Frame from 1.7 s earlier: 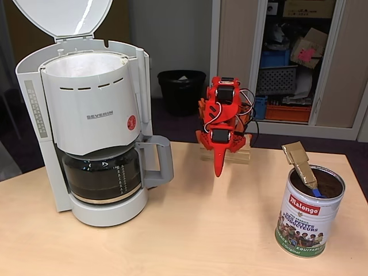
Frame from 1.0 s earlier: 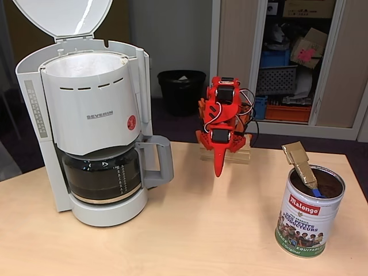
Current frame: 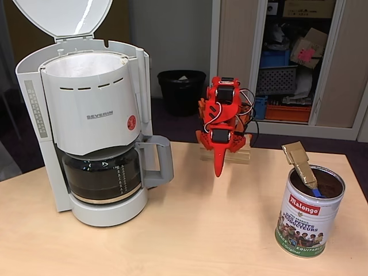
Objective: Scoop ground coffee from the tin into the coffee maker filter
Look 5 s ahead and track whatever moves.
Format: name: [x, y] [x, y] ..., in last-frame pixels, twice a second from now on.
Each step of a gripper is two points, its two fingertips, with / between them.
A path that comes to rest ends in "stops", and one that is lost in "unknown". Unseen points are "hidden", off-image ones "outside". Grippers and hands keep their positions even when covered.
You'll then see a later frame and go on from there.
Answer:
gripper: [218, 176]/[218, 176] [233, 177]/[233, 177] [239, 172]/[239, 172] [255, 158]/[259, 151] [273, 152]/[282, 141] [283, 154]/[292, 142] [278, 155]/[287, 145] [287, 154]/[298, 146] [289, 163]/[301, 156] [295, 165]/[307, 159] [299, 166]/[309, 161]

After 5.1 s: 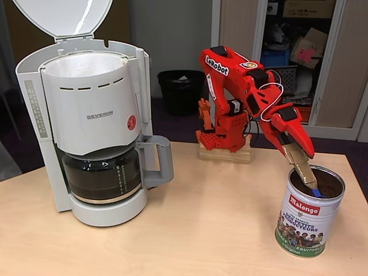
blue scoop with taped handle: [306, 174] [306, 175] [305, 173] [300, 165] [293, 162] [298, 165] [308, 168] [319, 168] [318, 162] [310, 154] [310, 144]
gripper: [299, 166]/[309, 161] [300, 168]/[303, 167] [301, 165]/[302, 165] [293, 157]/[294, 157] [284, 153]/[286, 152] [289, 158]/[291, 158] [306, 161]/[307, 161] [316, 159]/[317, 159] [326, 156]/[327, 155] [310, 144]/[311, 144] [296, 138]/[298, 137]

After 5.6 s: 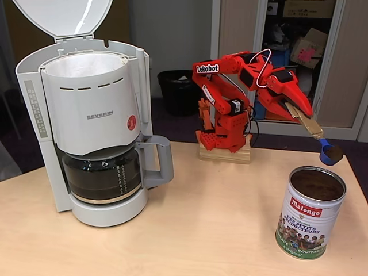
blue scoop with taped handle: [314, 132] [294, 107] [266, 76] [220, 41] [170, 26] [137, 23] [120, 25] [110, 21] [116, 22] [118, 32] [114, 34]
gripper: [308, 121]/[309, 120] [301, 95]/[301, 94] [264, 68]/[264, 67] [228, 26]/[229, 24] [177, 19]/[176, 17] [144, 21]/[143, 19] [128, 20]/[127, 19] [126, 15]/[125, 13] [131, 15]/[130, 14] [136, 26]/[135, 25] [126, 23]/[126, 23]

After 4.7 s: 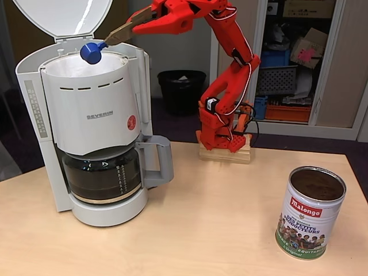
blue scoop with taped handle: [117, 35] [113, 33] [113, 30] [117, 30] [118, 15] [157, 8] [244, 13] [305, 73] [304, 127] stops
gripper: [130, 26]/[129, 25] [127, 23]/[127, 23] [126, 14]/[125, 15] [130, 14]/[130, 15] [125, 4]/[125, 5] outside [256, 23]/[256, 21] [308, 76]/[308, 75] [298, 118]/[299, 117] [301, 120]/[301, 119] [301, 117]/[302, 117]

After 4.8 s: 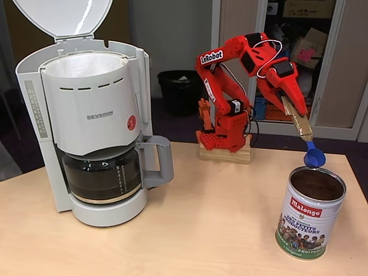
blue scoop with taped handle: [304, 131] [305, 128] [306, 133] [307, 143] [310, 159] [312, 169] [313, 172] stops
gripper: [301, 120]/[301, 119] [301, 116]/[302, 115] [302, 117]/[302, 116] [305, 131]/[306, 130] [309, 146]/[310, 145] [315, 161]/[315, 161] [317, 165]/[318, 164] [315, 166]/[320, 166] [314, 164]/[319, 163] [311, 161]/[316, 161] [301, 160]/[305, 158]

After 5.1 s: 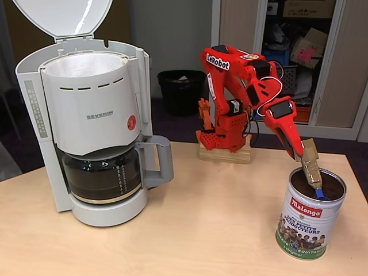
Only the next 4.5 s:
gripper: [297, 159]/[301, 157] [290, 159]/[293, 157] [272, 160]/[274, 157] [239, 157]/[239, 157] [217, 165]/[217, 165] [214, 171]/[214, 171] [213, 177]/[213, 177] [219, 177]/[219, 177] stops

